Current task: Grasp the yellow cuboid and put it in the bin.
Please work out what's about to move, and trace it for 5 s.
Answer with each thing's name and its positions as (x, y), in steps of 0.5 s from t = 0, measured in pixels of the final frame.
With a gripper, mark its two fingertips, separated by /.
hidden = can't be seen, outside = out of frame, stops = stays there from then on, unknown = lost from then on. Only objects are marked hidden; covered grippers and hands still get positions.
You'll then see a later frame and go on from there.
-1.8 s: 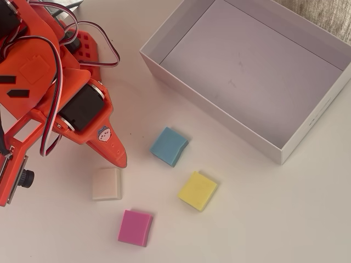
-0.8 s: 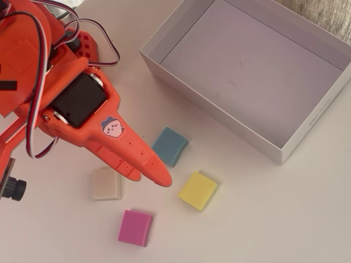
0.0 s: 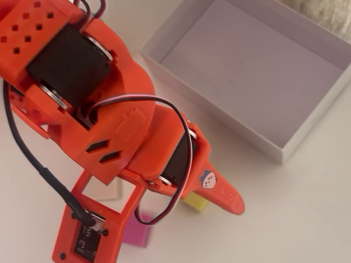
yellow cuboid: (198, 191) (198, 191) (198, 191) (194, 190) (239, 172) (281, 127) (264, 22) (262, 42) (259, 62) (259, 66) (259, 66)
orange robot gripper: (242, 212)/(175, 189) (229, 205)/(174, 184) (230, 207)/(179, 185) (210, 200)/(180, 185) (254, 175)/(225, 169) (299, 123)/(267, 126) (274, 22)/(250, 35) (264, 73)/(241, 105) (255, 123)/(231, 175) (222, 140)/(204, 181) (184, 149)/(173, 171)

